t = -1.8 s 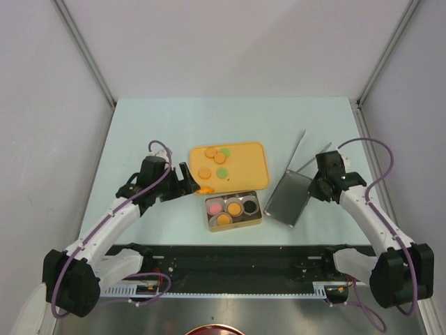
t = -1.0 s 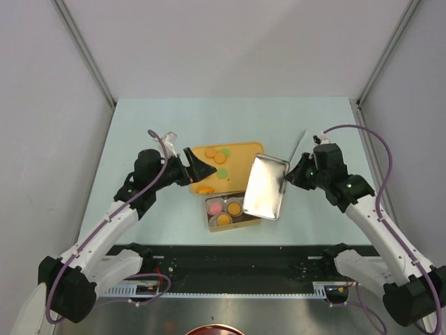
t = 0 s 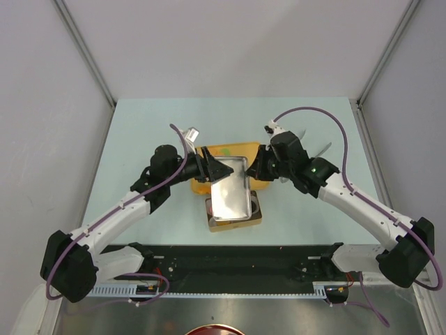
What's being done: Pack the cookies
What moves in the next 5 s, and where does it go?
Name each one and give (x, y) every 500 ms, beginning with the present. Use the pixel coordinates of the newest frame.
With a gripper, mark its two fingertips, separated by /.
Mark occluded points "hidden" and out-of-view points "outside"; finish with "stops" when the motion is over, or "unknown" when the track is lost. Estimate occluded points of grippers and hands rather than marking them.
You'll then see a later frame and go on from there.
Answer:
yellow bear-print tin lid with silver underside: (231, 188) (228, 190) (227, 190) (216, 151) (215, 173) (211, 182) (225, 195) (230, 201) (233, 206) (234, 208) (238, 209)
robot's left gripper: (224, 169)/(233, 169) (230, 170)/(232, 170) (229, 171)/(231, 171) (215, 131)/(218, 132) (230, 162)/(231, 164) (227, 180)/(228, 181) (243, 196)/(244, 197) (249, 205)/(249, 206) (252, 212)/(252, 213) (254, 215)/(254, 216) (259, 216)/(259, 216)
robot's right gripper: (247, 173)/(247, 173) (245, 174)/(245, 174) (248, 164)/(261, 164) (267, 164)/(281, 165) (279, 158)/(292, 162) (266, 169)/(274, 174) (252, 161)/(258, 166) (233, 175)/(238, 177) (227, 192)/(232, 192) stops

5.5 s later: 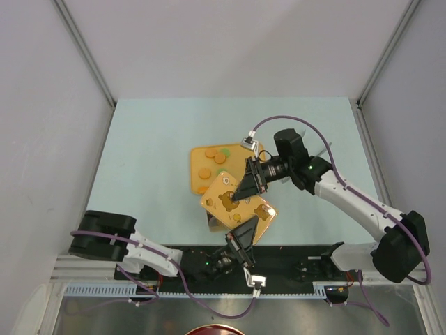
yellow bear-print tin lid with silver underside: (239, 207) (247, 186) (252, 170) (261, 167) (253, 181) (250, 190) (246, 208) (244, 206) (246, 203) stops
robot's left gripper: (258, 216)/(258, 217) (250, 206)/(251, 213) (235, 197)/(240, 207) (183, 177)/(206, 189) (154, 171)/(186, 171) (165, 168)/(192, 167) (178, 179)/(201, 177) (186, 188)/(205, 186) (201, 196)/(203, 196) stops
robot's right gripper: (232, 200)/(233, 200) (242, 179)/(242, 179) (248, 162)/(248, 162) (252, 159)/(254, 160) (243, 178)/(245, 177) (241, 188)/(242, 187) (236, 207)/(237, 206) (234, 205)/(235, 204) (236, 200)/(237, 200) (235, 199)/(237, 198) (237, 194)/(242, 192)

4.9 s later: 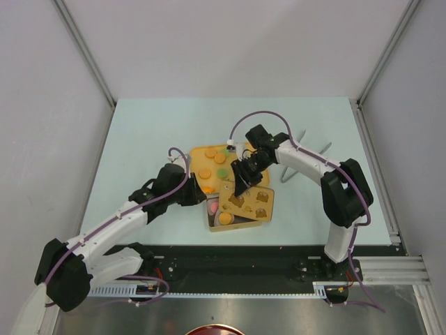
yellow bear-print tin lid with silver underside: (246, 201) (247, 200) (245, 202) (244, 202) (242, 202) (242, 207) (240, 211) (239, 214) (239, 214) (235, 214) (233, 215)
robot's left gripper: (201, 197)/(205, 196) (201, 197)/(205, 196) (202, 197)/(206, 197) (202, 198)/(206, 197) (202, 198)/(206, 198) (203, 199)/(207, 199) (203, 199)/(207, 199) (203, 199)/(207, 198) (201, 208)/(201, 208) (204, 217)/(204, 217) (205, 217)/(205, 217)
robot's right gripper: (236, 195)/(240, 193) (238, 190)/(244, 187) (239, 187)/(245, 184) (241, 188)/(247, 186) (240, 186)/(247, 184) (233, 191)/(238, 189) (231, 198)/(235, 195) (228, 200)/(233, 197) (227, 202)/(232, 199) (220, 207)/(225, 204) (215, 212)/(219, 209)

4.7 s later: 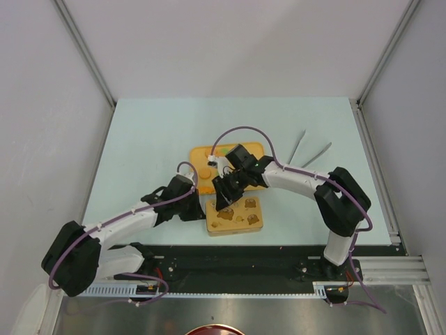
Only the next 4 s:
robot's left gripper: (205, 217)/(205, 217) (205, 217)/(205, 217) (197, 206)/(197, 206) (202, 198)/(202, 198) (219, 202)/(219, 202) (221, 208)/(221, 208) (221, 211)/(221, 211) (207, 182)/(225, 182) unknown
robot's right gripper: (217, 210)/(221, 206) (213, 214)/(217, 211) (213, 214)/(217, 211) (219, 207)/(223, 203) (240, 215)/(244, 213) (236, 222)/(239, 220) (233, 221)/(236, 220) (227, 189)/(231, 185) unknown

